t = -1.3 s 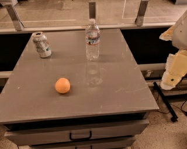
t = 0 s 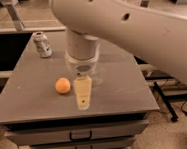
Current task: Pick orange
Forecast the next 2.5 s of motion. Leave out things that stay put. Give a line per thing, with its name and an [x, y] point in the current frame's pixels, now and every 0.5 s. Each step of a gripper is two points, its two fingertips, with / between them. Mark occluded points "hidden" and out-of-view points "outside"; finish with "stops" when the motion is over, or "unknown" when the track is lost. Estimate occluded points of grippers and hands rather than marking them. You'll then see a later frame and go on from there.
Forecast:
robot gripper with yellow fingers: [84, 109]/[85, 65] [66, 113]/[68, 68] [62, 110]/[63, 69] [64, 106]/[64, 70] [64, 102]/[64, 74] [63, 97]/[63, 80]

